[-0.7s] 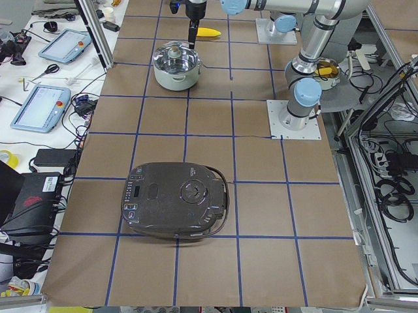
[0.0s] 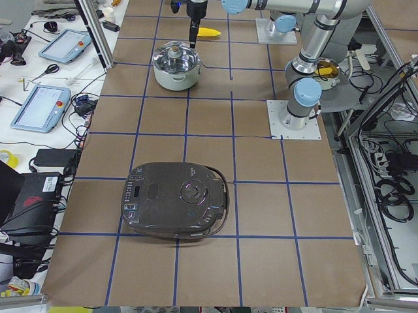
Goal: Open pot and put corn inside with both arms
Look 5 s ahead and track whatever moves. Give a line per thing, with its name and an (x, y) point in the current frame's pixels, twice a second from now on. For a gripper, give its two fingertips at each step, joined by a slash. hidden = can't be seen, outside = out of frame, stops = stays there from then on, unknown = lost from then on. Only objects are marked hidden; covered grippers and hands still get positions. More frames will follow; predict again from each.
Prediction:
glass pot lid: (176, 57) (176, 57) (176, 57) (176, 57) (176, 57) (176, 57) (176, 57) (176, 57) (176, 53) (176, 50) (178, 74)
left gripper: (193, 48)/(193, 45) (190, 46)/(190, 42) (188, 43)/(188, 40) (186, 41)/(186, 37) (178, 44)/(178, 40) (172, 47)/(172, 44) (172, 52)/(172, 48) (172, 57)/(172, 52) (172, 52)/(172, 48) (172, 48)/(172, 44) (174, 72)/(174, 69)

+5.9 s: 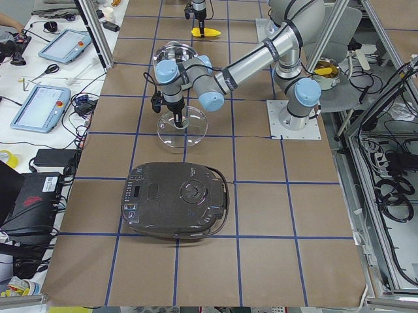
glass pot lid: (182, 127) (187, 132) (190, 133) stops
yellow corn cob: (206, 32) (200, 27) (189, 23) (180, 31) (176, 42) (175, 54) hidden hidden hidden (174, 67) (174, 67)
left gripper: (179, 128)/(179, 124) (184, 132)/(184, 128) (186, 133)/(186, 129) (187, 134)/(187, 130) (187, 134)/(187, 130) (187, 136)/(187, 130) (186, 117)/(186, 112) (188, 96)/(187, 91) (195, 68)/(195, 63) (202, 42)/(202, 38) (205, 39)/(205, 35)
right gripper: (202, 37)/(202, 31) (195, 32)/(195, 26) (184, 28)/(184, 22) (175, 34)/(175, 28) (171, 45)/(171, 39) (170, 58)/(170, 52) (171, 63)/(171, 57) (171, 66)/(171, 60) outside outside outside

